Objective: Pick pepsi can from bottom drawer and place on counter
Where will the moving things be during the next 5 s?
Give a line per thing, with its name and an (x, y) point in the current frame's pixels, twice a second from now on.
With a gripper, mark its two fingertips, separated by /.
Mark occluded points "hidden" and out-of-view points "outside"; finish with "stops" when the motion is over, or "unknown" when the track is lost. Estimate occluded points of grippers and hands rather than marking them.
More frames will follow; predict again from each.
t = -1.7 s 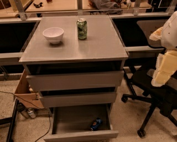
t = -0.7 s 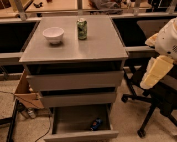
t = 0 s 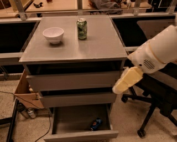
robot gripper: (115, 92)/(114, 89) (96, 97)/(95, 95) (83, 103)/(83, 101) (77, 109)/(77, 107) (76, 115)/(77, 113) (79, 119)/(80, 118) (82, 124)/(83, 123) (86, 127)/(87, 126) (90, 126)/(92, 126) (88, 123)/(92, 124) (88, 121)/(94, 123)

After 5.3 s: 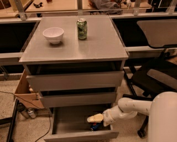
blue pepsi can: (96, 124) (96, 124) (96, 124) (96, 124) (95, 124) (94, 124) (95, 124) (95, 124) (94, 124) (92, 123) (88, 120)
robot gripper: (88, 120)/(96, 123) (88, 118)/(97, 124) (87, 115)/(97, 123) (85, 114)/(98, 125) (85, 115)/(99, 126) (85, 116)/(100, 127) (84, 116)/(100, 128) (84, 116)/(100, 128) (84, 116)/(100, 129) (84, 118)/(95, 127) (87, 120)/(90, 123)

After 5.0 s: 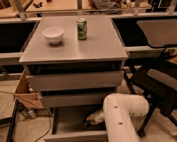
robot gripper: (87, 120)/(90, 123) (86, 119)/(93, 125) (84, 116)/(100, 128) (83, 115)/(100, 128) (81, 114)/(98, 128) (79, 113)/(96, 127) (78, 113)/(95, 127) (77, 113)/(93, 127) (77, 113)/(92, 126) (75, 112)/(91, 125) (72, 111)/(88, 124)

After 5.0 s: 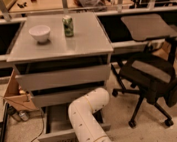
robot gripper: (72, 111)/(88, 124) (65, 109)/(80, 122) (65, 108)/(79, 121) (64, 108)/(78, 120) (65, 107)/(78, 119) (65, 106)/(78, 118) (64, 104)/(78, 117) (64, 102)/(77, 116) (63, 101)/(76, 115) (65, 100)/(77, 114) (67, 99)/(78, 114)

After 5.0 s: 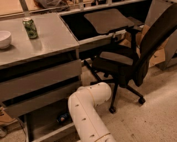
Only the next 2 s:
robot gripper: (67, 99)/(78, 114) (65, 103)/(76, 116) (62, 106)/(74, 118) (60, 108)/(73, 119) (58, 110)/(71, 120)

